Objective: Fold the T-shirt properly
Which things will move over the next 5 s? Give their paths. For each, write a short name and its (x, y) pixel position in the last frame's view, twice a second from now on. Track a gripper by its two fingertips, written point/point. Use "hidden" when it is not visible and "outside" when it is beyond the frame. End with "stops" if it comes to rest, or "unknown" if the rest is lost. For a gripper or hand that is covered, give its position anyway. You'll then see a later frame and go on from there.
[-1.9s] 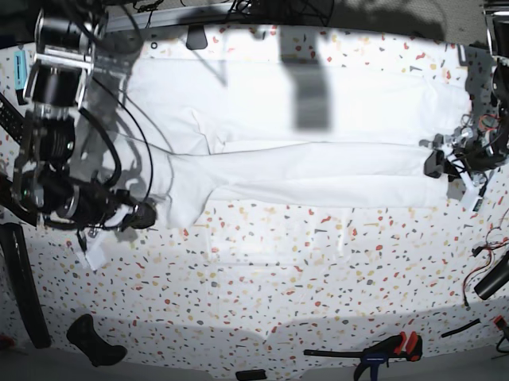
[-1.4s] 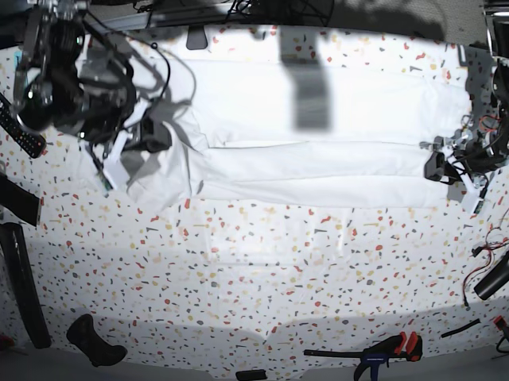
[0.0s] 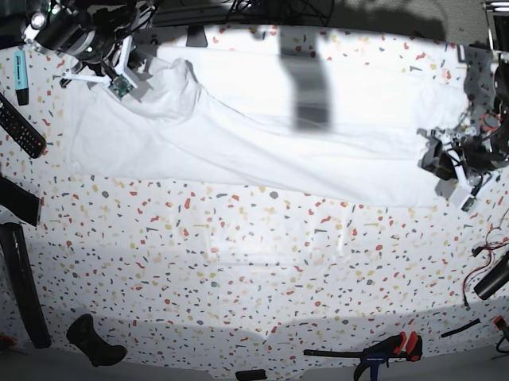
white T-shirt: (261, 123) (258, 121) (258, 121) (258, 121) (258, 121) (258, 121) (258, 121) (264, 140) (272, 162) (275, 171) (275, 171)
robot's left gripper: (432, 170)/(420, 162) (440, 134)/(429, 126) (440, 133)/(428, 125) (440, 133)/(428, 125) (440, 133)/(428, 125) (439, 137)/(427, 129) (422, 169)/(410, 160) (390, 134)/(378, 127) (394, 161)/(382, 157) (440, 184)/(428, 181) (465, 192)/(449, 186)
robot's right gripper: (139, 70)/(138, 71) (129, 72)/(128, 73) (154, 77)/(153, 78) (146, 151)/(145, 152) (116, 124)/(115, 124) (125, 129)/(108, 137) (144, 155)/(125, 166) (145, 129)/(128, 135) (149, 174)/(134, 177) (172, 188)/(156, 194) (139, 211)/(120, 218)

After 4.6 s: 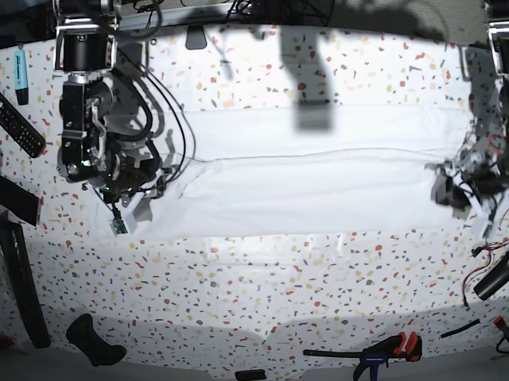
white T-shirt: (275, 171) (275, 171) (275, 171) (275, 171) (281, 172) (299, 177) (282, 187) (262, 183) (258, 183) stops
robot's left gripper: (445, 200)/(433, 196) (466, 187)/(449, 181) (461, 166)/(446, 167) (444, 156)/(434, 159) (436, 160)/(434, 160) (463, 190)/(461, 190) (397, 221)/(394, 220) (352, 194)/(349, 193) (343, 207)/(340, 206) (340, 213)/(323, 210) (340, 213)/(323, 210)
robot's right gripper: (167, 191)/(151, 197) (141, 211)/(117, 221) (159, 167)/(135, 184) (165, 160)/(139, 181) (165, 160)/(139, 182) (165, 160)/(139, 181) (174, 162)/(147, 184) (184, 164)/(157, 186) (185, 163)/(158, 186) (185, 168)/(158, 190) (97, 175)/(60, 186)

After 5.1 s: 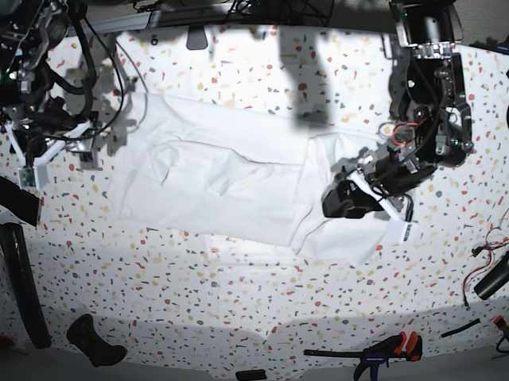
white T-shirt: (256, 182) (256, 182) (256, 182) (256, 182) (252, 184) (241, 190) (230, 196) (251, 198) (274, 199) (283, 194) (293, 192)
robot's left gripper: (340, 213)/(323, 210) (376, 205)/(358, 199) (378, 205)/(360, 199) (378, 203)/(359, 198) (378, 203)/(359, 198) (375, 197)/(357, 191) (359, 180)/(340, 174) (342, 175)/(324, 166) (343, 175)/(324, 166) (393, 182)/(374, 174) (413, 190)/(393, 184)
robot's right gripper: (94, 171)/(57, 178) (107, 172)/(76, 172) (131, 180)/(108, 177) (162, 171)/(142, 168) (153, 168)/(151, 168) (89, 210)/(88, 209) (145, 246)/(144, 246) (255, 250)/(254, 251) (323, 222)/(321, 224) (348, 219)/(342, 225) (372, 214)/(360, 226)

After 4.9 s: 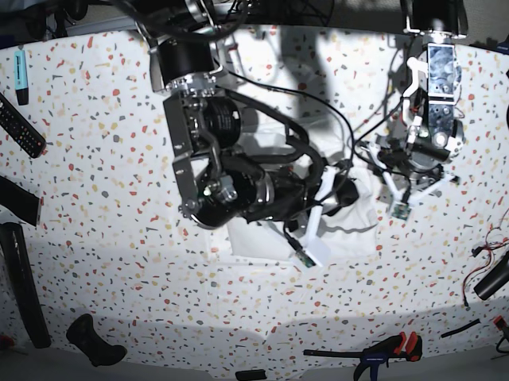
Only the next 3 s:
white T-shirt: (293, 192) (293, 192) (293, 192) (293, 192) (293, 193) (297, 187) (305, 178)
robot's left gripper: (402, 187)/(383, 179) (465, 234)/(443, 231) (415, 239)/(391, 233) (344, 177)/(323, 164) (322, 155)/(301, 143) (340, 152)/(322, 141) (380, 195)/(362, 182)
robot's right gripper: (365, 210)/(352, 221) (358, 273)/(345, 286) (265, 320)/(250, 326) (275, 264)/(263, 270) (277, 258)/(266, 263) (277, 222)/(266, 227) (279, 164)/(268, 170)

